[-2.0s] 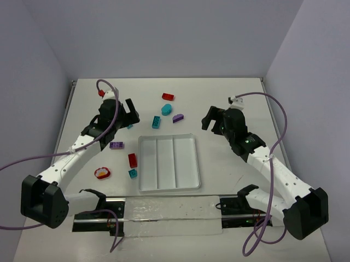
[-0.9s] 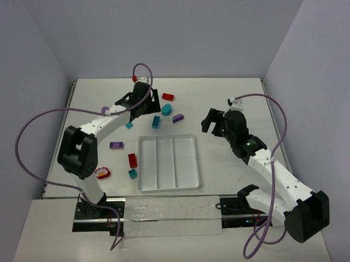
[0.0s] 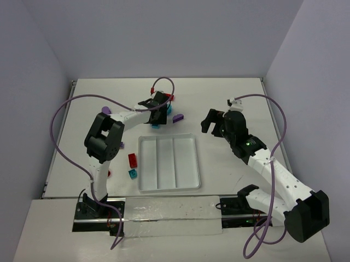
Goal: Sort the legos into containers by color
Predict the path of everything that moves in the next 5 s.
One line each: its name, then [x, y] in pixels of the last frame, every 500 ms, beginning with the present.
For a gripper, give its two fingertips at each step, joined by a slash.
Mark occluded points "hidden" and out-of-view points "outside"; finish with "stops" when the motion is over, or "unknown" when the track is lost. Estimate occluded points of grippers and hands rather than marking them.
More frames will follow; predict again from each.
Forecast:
long teal brick: [156, 122] [155, 121] [162, 135] [166, 145] [166, 146] [166, 146] [166, 146] [166, 146] [166, 146] hidden hidden
robot's left gripper: [150, 122]/[161, 122] [152, 120]/[157, 120] [162, 134]/[168, 135] [161, 142]/[170, 142] [150, 136]/[166, 136] [119, 125]/[134, 117] [122, 126]/[134, 119] [127, 126]/[132, 123] [131, 121]/[137, 118] [156, 147]/[162, 147] [162, 154]/[168, 154]

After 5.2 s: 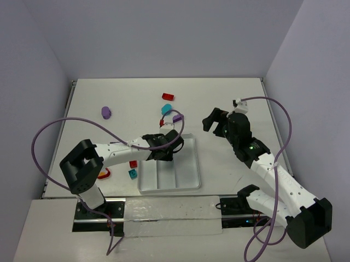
small teal brick: [133, 174] [133, 174] [133, 174] [133, 174] [133, 174] [132, 174] [132, 174] hidden hidden hidden [164, 169]
robot's left gripper: [162, 155]/[168, 156] [153, 153]/[171, 153] [128, 171]/[142, 163] [121, 179]/[132, 169] [122, 180]/[133, 171] [121, 180]/[130, 172] [121, 177]/[134, 168] [127, 174]/[131, 171] [135, 150]/[140, 147] [158, 156]/[163, 155] [155, 159]/[171, 158]
robot's right gripper: [204, 120]/[221, 124] [204, 120]/[221, 125] [202, 121]/[219, 125] [201, 123]/[217, 127] [200, 123]/[217, 128] [200, 123]/[217, 128] [199, 124]/[215, 128] [198, 124]/[214, 128] [199, 123]/[215, 128] [204, 123]/[220, 128] [204, 123]/[220, 128]

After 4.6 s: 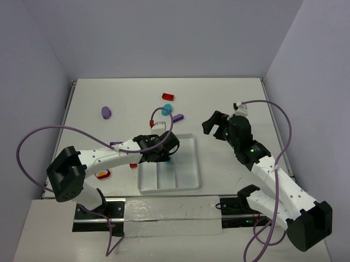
oval teal brick: [167, 110] [167, 110] [167, 110] [167, 110] [167, 110] [167, 115] [167, 117] [167, 117] hidden [164, 117] [161, 114]
robot's left gripper: [160, 157]/[165, 156] [154, 157]/[170, 156] [152, 120]/[168, 119] [157, 107]/[174, 108] [159, 106]/[174, 107] [163, 109]/[167, 109] [157, 99]/[160, 98] [154, 109]/[170, 112] [156, 118]/[171, 124] [159, 114]/[171, 118] [157, 113]/[165, 115]

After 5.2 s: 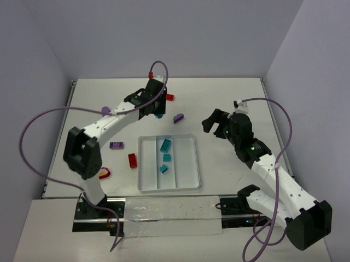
oval teal brick: [159, 112] [163, 161] [166, 169] [164, 174] [162, 180] stops
oval purple brick: [106, 112] [106, 112] [106, 112] [106, 112] [106, 112] hidden [106, 112] [106, 113] [109, 113] [141, 113] [174, 140]
robot's left gripper: [155, 110]/[163, 110] [158, 156]/[167, 158] [162, 164]/[170, 166] [156, 166]/[172, 170] [145, 146]/[164, 147] [106, 120]/[122, 112] [97, 113]/[112, 106] [99, 115]/[113, 111] [102, 113]/[110, 111] [133, 104]/[141, 103] [174, 138]/[182, 139]

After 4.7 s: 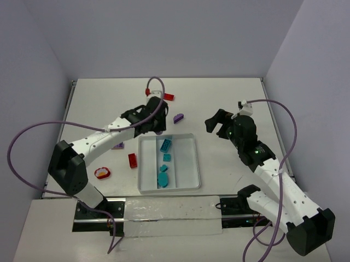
oval purple brick: [159, 129] [182, 147] stops
half-round purple brick: [178, 118] [178, 118] hidden [178, 118] [178, 118] [178, 118] [178, 118] [178, 119] [178, 115] [184, 129] [187, 147]
robot's left gripper: [155, 126]/[164, 125] [178, 143]/[187, 145] [177, 136]/[193, 138] [135, 123]/[152, 120] [113, 125]/[130, 119] [114, 128]/[131, 122] stops
robot's right gripper: [207, 121]/[223, 125] [210, 120]/[227, 125] [213, 121]/[230, 126] [203, 117]/[219, 123] [178, 108]/[191, 115] [176, 110]/[186, 116] [173, 116]/[182, 120] [176, 118]/[179, 119] [177, 114]/[180, 116] [183, 130]/[187, 131] [184, 144]/[188, 145]

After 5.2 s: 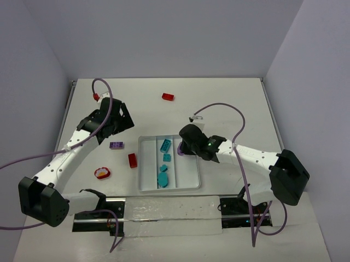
half-round purple brick: [186, 150] [185, 155] [184, 159] stops
printed rectangular purple brick: [116, 145] [116, 145] [116, 145] [116, 145] [116, 145] [116, 144] [114, 140] [126, 131] hidden hidden [187, 167]
robot's left gripper: [114, 130]/[130, 123] [107, 137]/[122, 127] [108, 150]/[120, 137] [114, 153]/[121, 140] [114, 152]/[119, 141] [115, 148]/[118, 143] [112, 143]/[115, 138] [118, 132]/[122, 128] [165, 144]/[171, 143] [184, 160]/[190, 161] [178, 158]/[196, 161]
robot's right gripper: [181, 147]/[186, 148] [182, 154]/[186, 154] [179, 154]/[190, 155] [178, 148]/[192, 149] [178, 148]/[192, 149] [178, 148]/[192, 149] [178, 147]/[192, 148] [180, 145]/[194, 146] [208, 129]/[223, 135] [213, 129]/[227, 136] [213, 130]/[227, 137]

